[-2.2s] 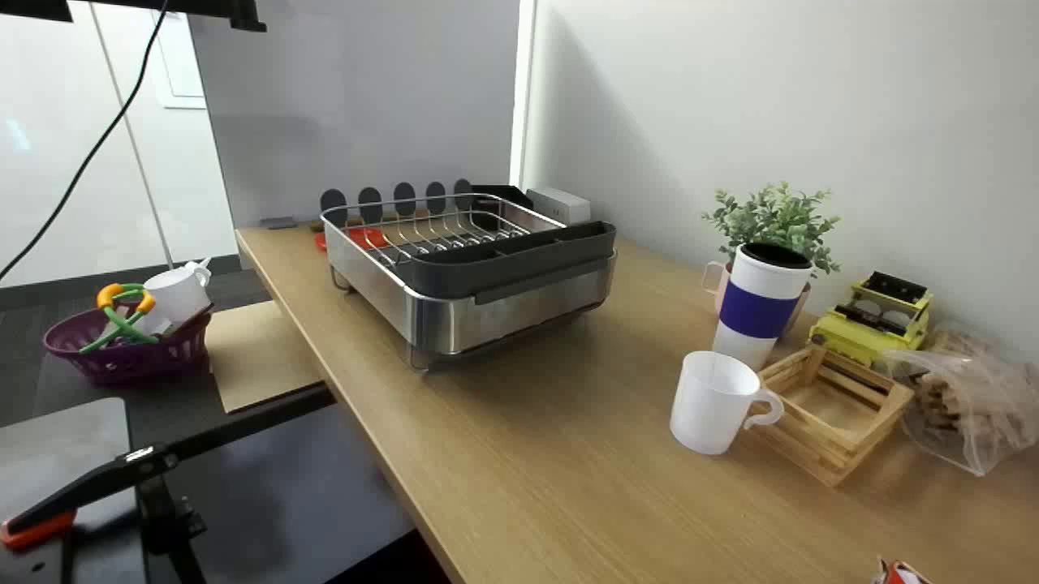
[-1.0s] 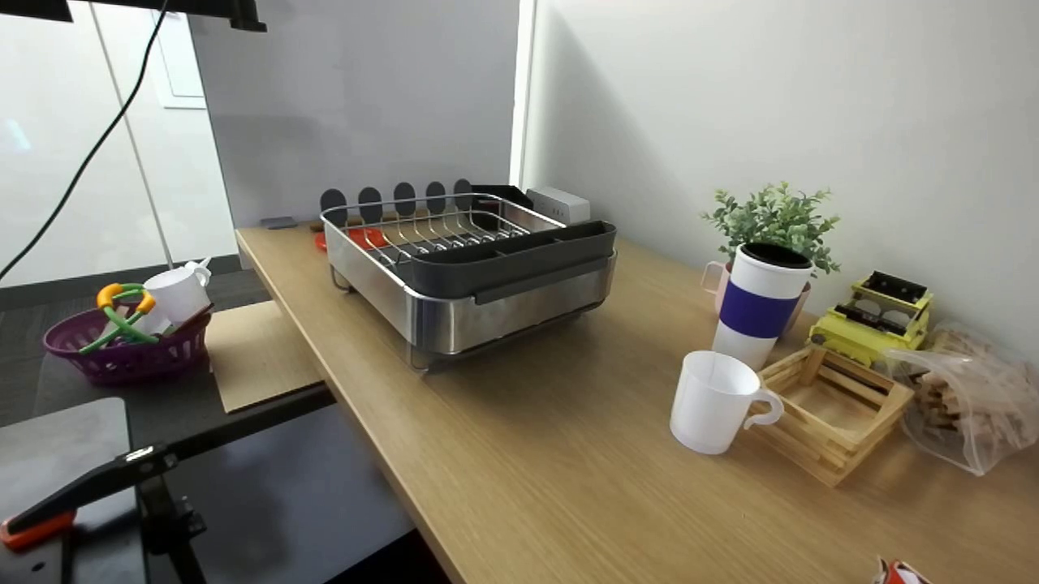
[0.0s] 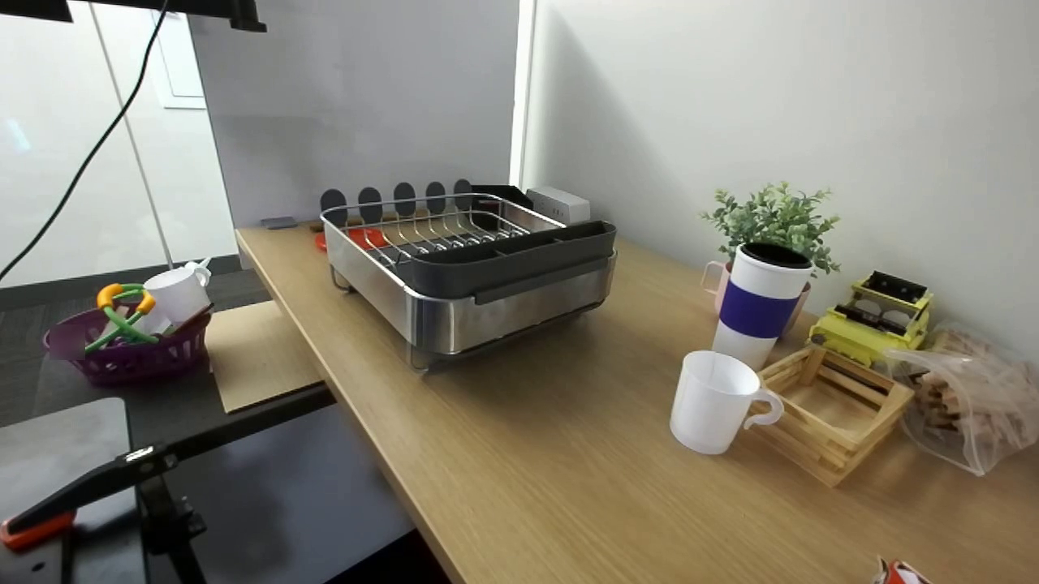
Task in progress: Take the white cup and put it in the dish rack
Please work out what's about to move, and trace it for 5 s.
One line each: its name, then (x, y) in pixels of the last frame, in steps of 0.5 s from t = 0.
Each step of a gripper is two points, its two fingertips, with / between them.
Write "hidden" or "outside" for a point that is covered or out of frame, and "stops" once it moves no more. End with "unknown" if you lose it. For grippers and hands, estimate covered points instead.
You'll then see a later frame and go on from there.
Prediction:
robot gripper: outside outside outside outside outside (645, 55)/(778, 99) (651, 75)/(779, 123) (656, 120)/(772, 170) (662, 164)/(766, 218) (657, 188)/(755, 240) (650, 208)/(744, 259)

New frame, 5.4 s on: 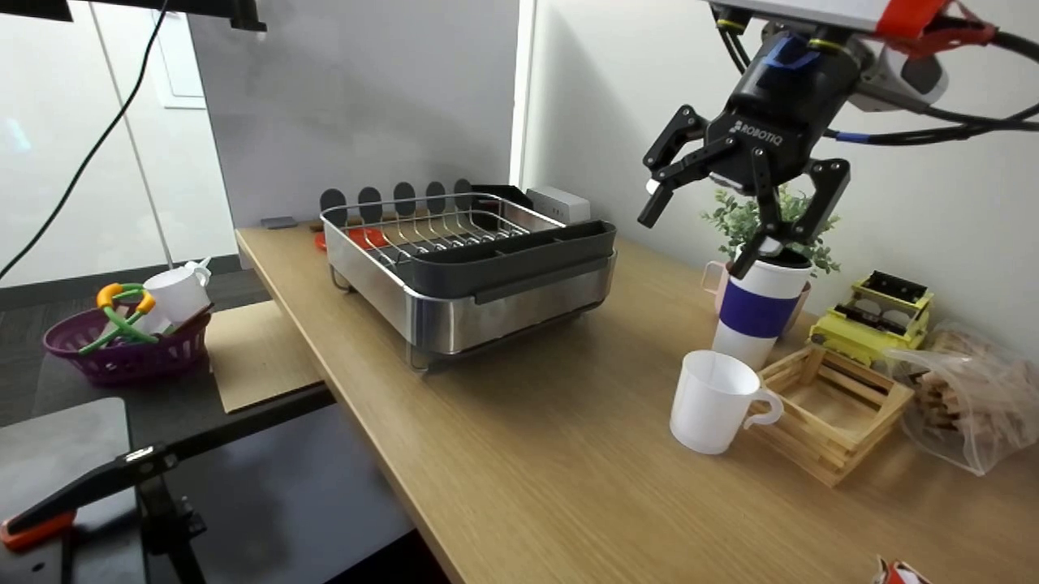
robot gripper: (644, 224)/(735, 274) (628, 287)/(723, 328) (634, 306)/(733, 340) (643, 310)/(744, 339) (651, 310)/(747, 335) (658, 310)/(750, 331) (656, 314)/(743, 340) (650, 324)/(733, 359) (641, 334)/(722, 371) (644, 342)/(727, 381) (660, 369)/(727, 388)

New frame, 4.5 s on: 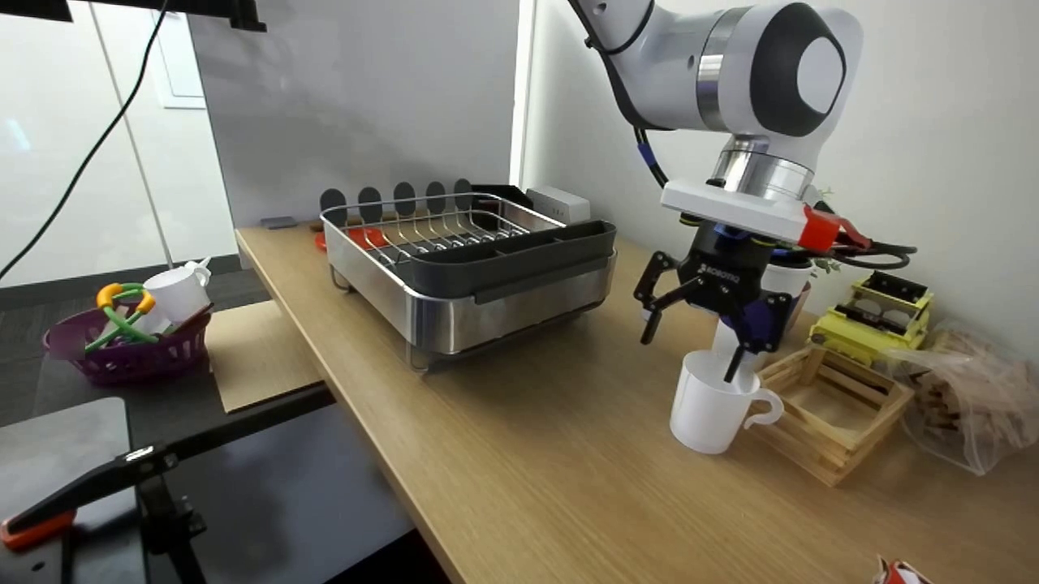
white cup: (718, 402) (725, 399) (729, 399) (737, 399) (736, 371) (732, 339) (721, 305) (700, 281) (673, 258) (638, 249) (622, 244)
robot gripper: (644, 342)/(727, 381) (661, 371)/(727, 389) (678, 377)/(719, 388) (694, 383)/(705, 385) (695, 358)/(704, 360) (691, 330)/(699, 331) (679, 298)/(687, 298) (656, 279)/(664, 279) (632, 259)/(640, 258) (601, 254)/(608, 252) (586, 252)/(593, 249)

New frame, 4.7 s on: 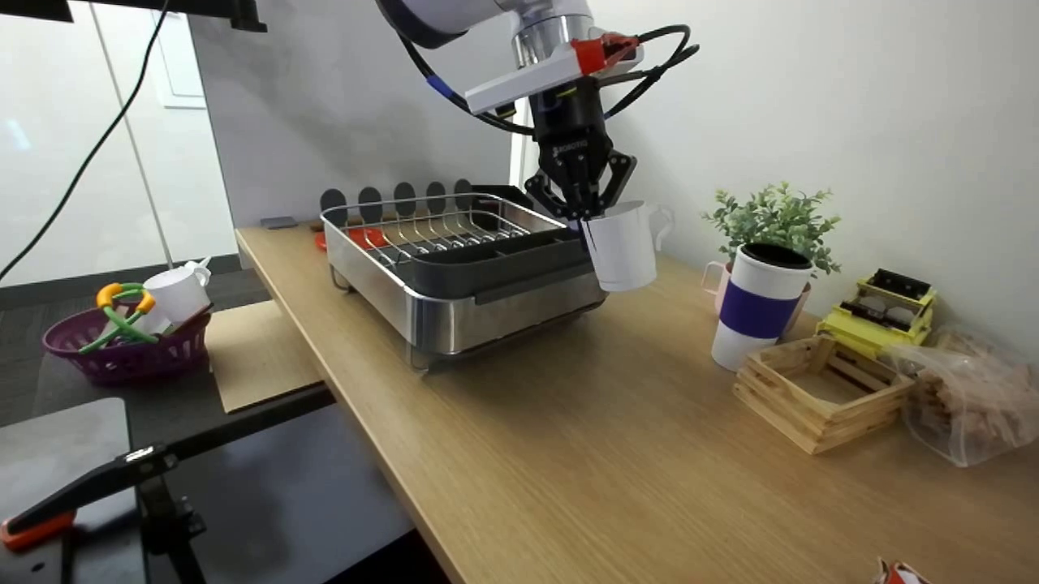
white cup: (622, 247) (622, 243) (609, 229) (570, 169) (537, 140) (515, 169) (501, 208) (496, 233) (494, 250) stops
robot gripper: (586, 253)/(593, 250) (586, 251)/(593, 248) (574, 241)/(581, 238) (537, 183)/(544, 180) (506, 150)/(513, 147) (486, 171)/(492, 169) (474, 203)/(480, 202) (469, 228)/(475, 228) (467, 244)/(474, 244) stops

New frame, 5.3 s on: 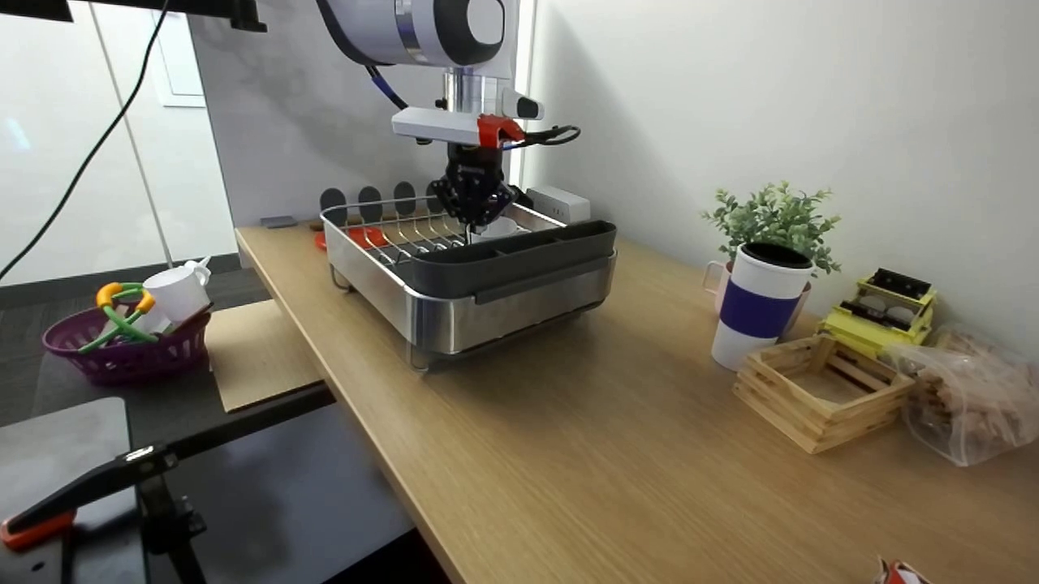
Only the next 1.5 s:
robot gripper: (469, 245)/(476, 245) (457, 240)/(487, 238) (448, 231)/(491, 230) (439, 221)/(493, 222)

